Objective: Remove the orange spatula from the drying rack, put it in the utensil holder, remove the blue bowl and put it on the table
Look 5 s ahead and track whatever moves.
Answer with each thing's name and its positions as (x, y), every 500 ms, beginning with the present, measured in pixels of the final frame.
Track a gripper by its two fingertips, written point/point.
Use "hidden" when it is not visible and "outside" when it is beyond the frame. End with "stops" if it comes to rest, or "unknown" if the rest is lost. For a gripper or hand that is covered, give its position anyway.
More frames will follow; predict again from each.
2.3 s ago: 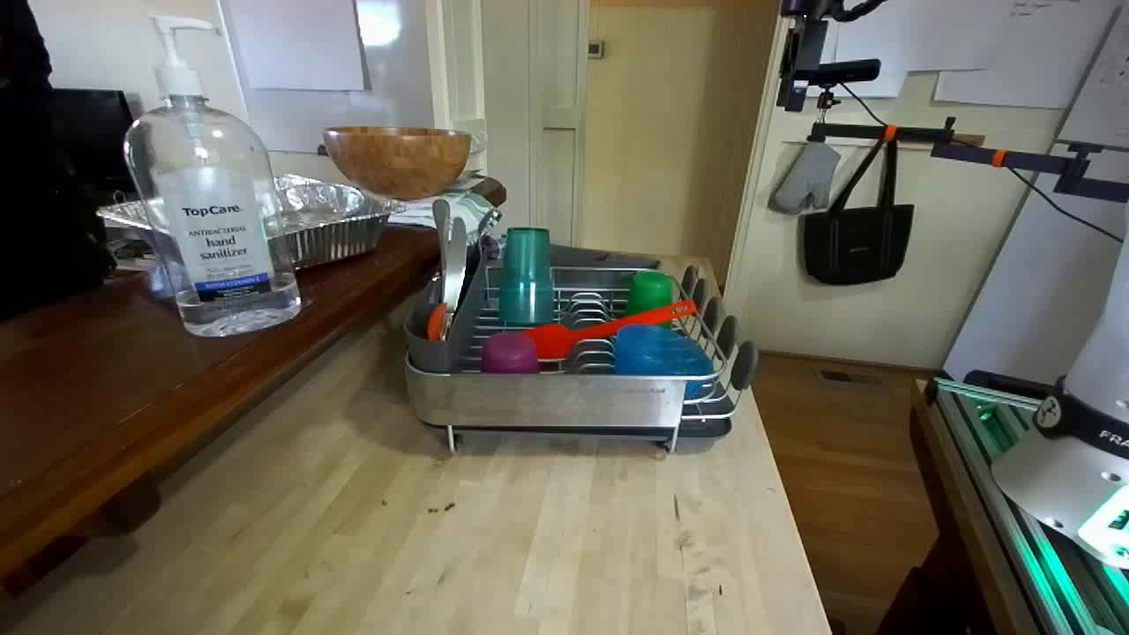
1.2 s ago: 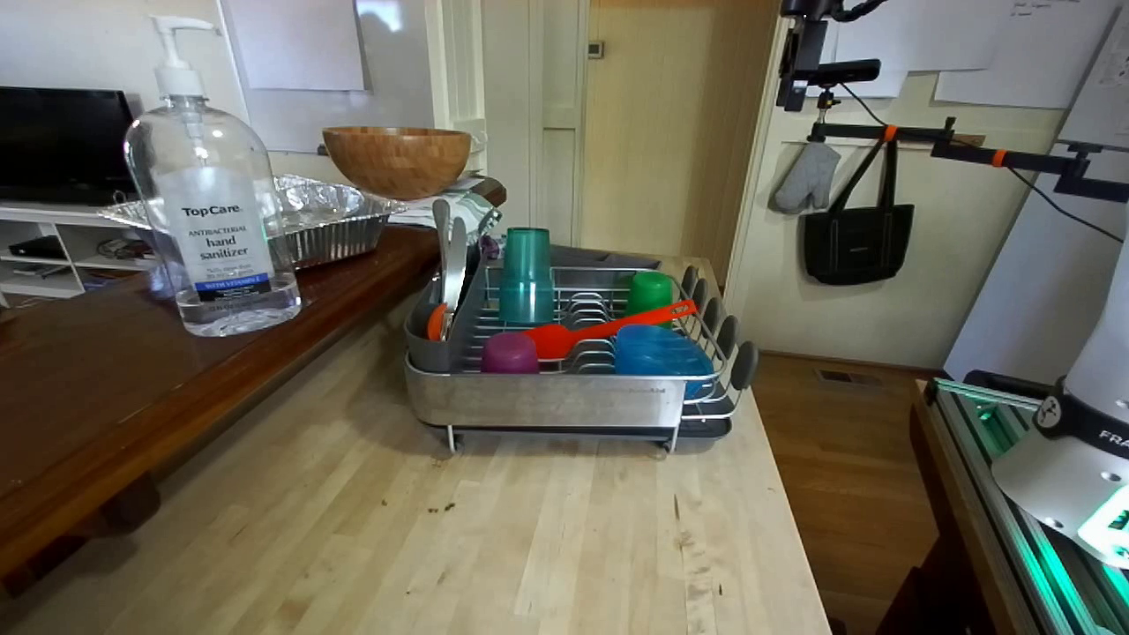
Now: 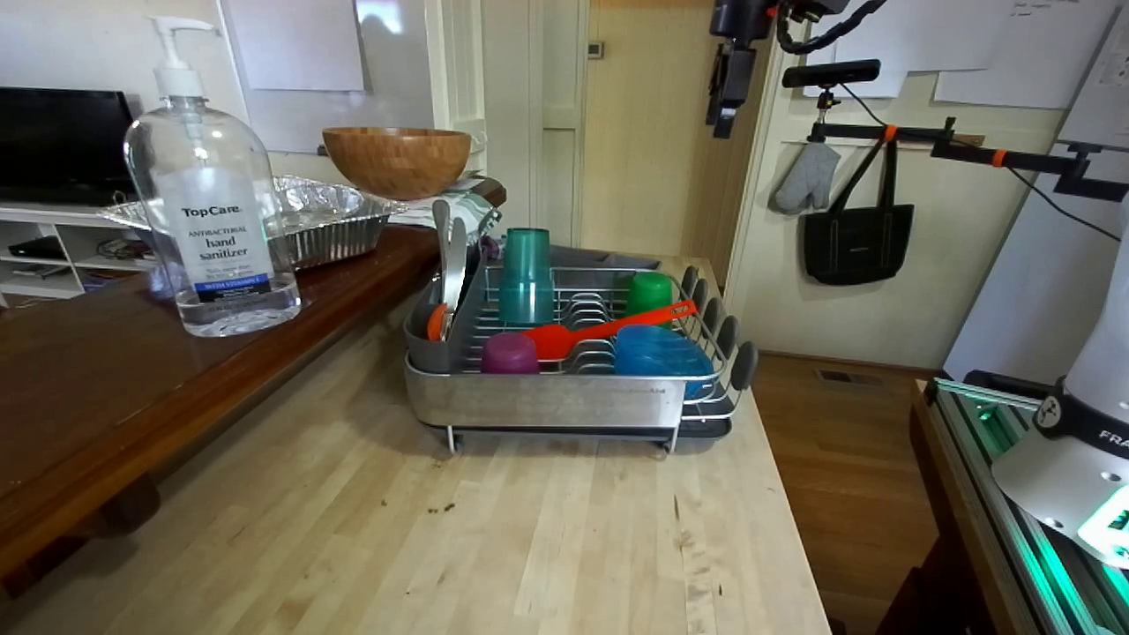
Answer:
orange spatula: (595, 332) (595, 332) (595, 332) (595, 332) (595, 332) (595, 332) (595, 332) (593, 327) (622, 307) (651, 291) (658, 261)
gripper: (715, 125)/(723, 137) (641, 182)/(652, 194) (642, 239)/(663, 250) (658, 273)/(687, 280) (660, 281)/(685, 289) (668, 311)/(681, 320) (670, 315)/(673, 318) (666, 304)/(667, 305) (675, 261)/(679, 262) (728, 240)/(732, 242) (713, 204)/(715, 206)

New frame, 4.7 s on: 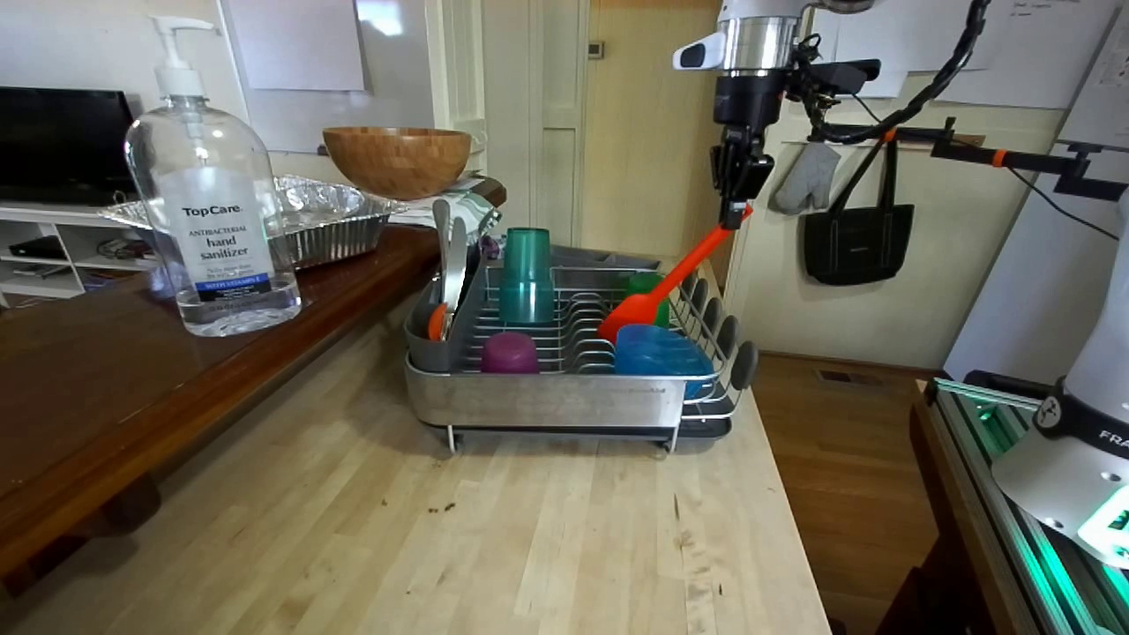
orange spatula: (665, 286) (652, 239) (669, 206) (689, 182) (694, 157) (664, 143) (641, 162) (627, 197) (624, 203) (613, 188) (606, 189)
gripper: (727, 227)/(730, 229) (711, 183)/(711, 186) (737, 163)/(736, 166) (757, 137)/(755, 140) (755, 126)/(753, 129) (727, 109)/(725, 111) (677, 142)/(675, 143) (679, 173)/(678, 174) (678, 178)/(676, 178) (664, 167)/(662, 167) (650, 168)/(649, 168)

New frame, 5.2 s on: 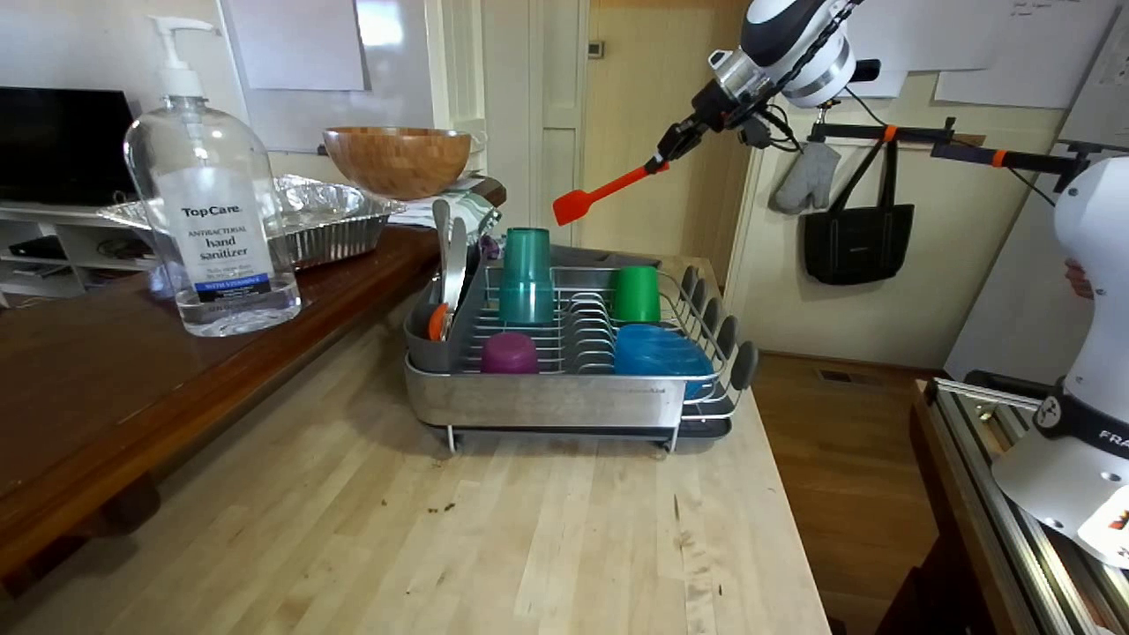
orange spatula: (603, 190) (602, 196) (594, 197) (586, 206) (572, 213) (555, 225) (551, 234) (558, 238) hidden hidden hidden
gripper: (650, 173)/(648, 173) (648, 178)/(646, 178) (641, 179)/(640, 179) (631, 186)/(629, 186) (619, 196)/(617, 197) (593, 210)/(591, 211) (589, 222)/(587, 222) (611, 244)/(609, 245) (639, 264)/(632, 269) (627, 202)/(623, 208) (632, 195)/(645, 200)

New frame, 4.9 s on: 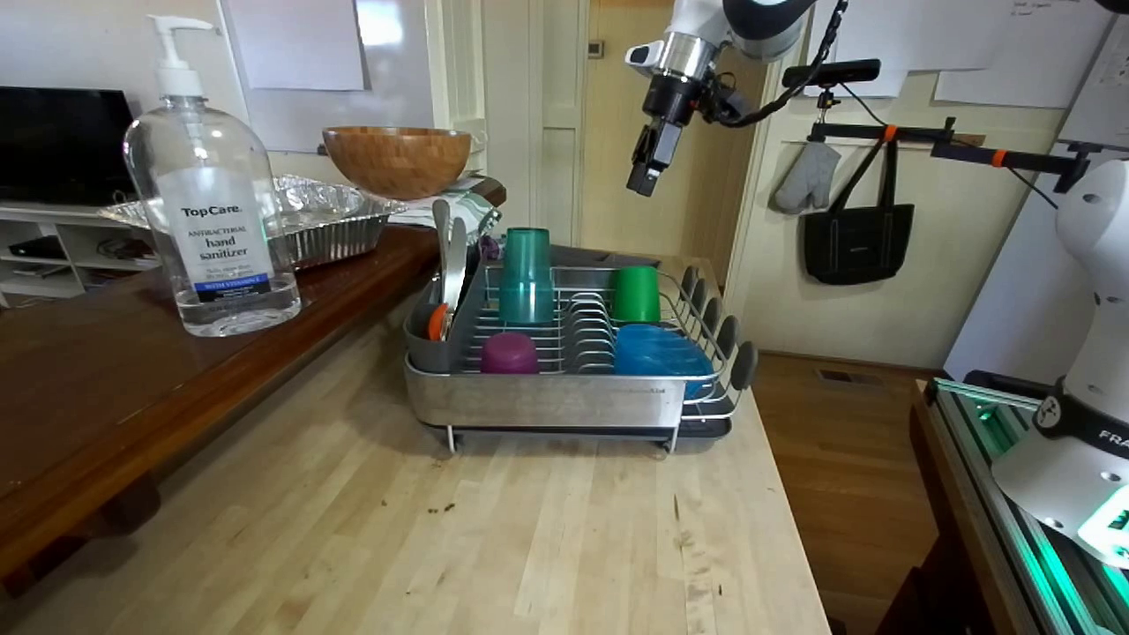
blue bowl: (661, 360) (661, 360) (661, 360) (661, 360) (661, 360) (661, 360) (661, 360) (661, 360) (661, 360) (654, 356) (665, 300)
gripper: (632, 193)/(643, 199) (632, 195)/(646, 201) (604, 215)/(631, 223) (621, 251)/(656, 253) (642, 256)/(675, 258) (671, 294)/(701, 296) (696, 322)/(717, 327) (674, 319)/(685, 327) (651, 328)/(657, 333) (647, 336)/(648, 336) (662, 276)/(662, 276)

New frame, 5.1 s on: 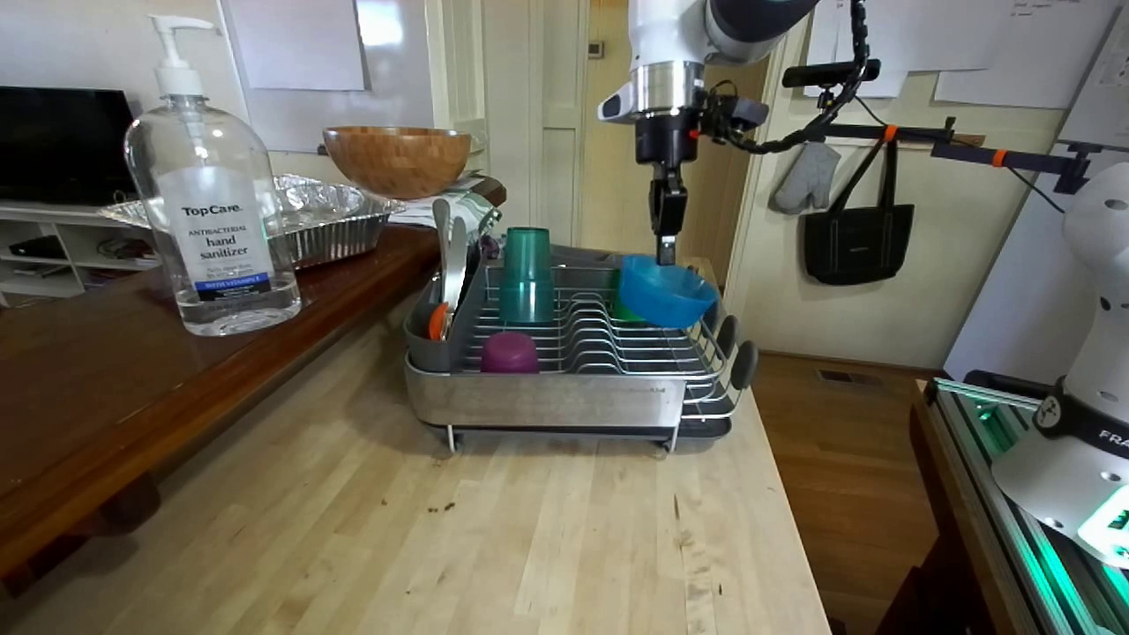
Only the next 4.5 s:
blue bowl: (667, 291) (685, 264) (677, 258) (665, 265) (658, 270) (641, 277) (601, 237) (525, 199) (468, 189) (411, 179)
gripper: (665, 268)/(666, 268) (681, 238)/(682, 238) (651, 226)/(653, 227) (629, 229)/(632, 229) (611, 237)/(614, 237) (587, 260)/(590, 259) (552, 216)/(555, 215) (449, 163)/(453, 162) (358, 147)/(362, 147) (347, 146)/(351, 146)

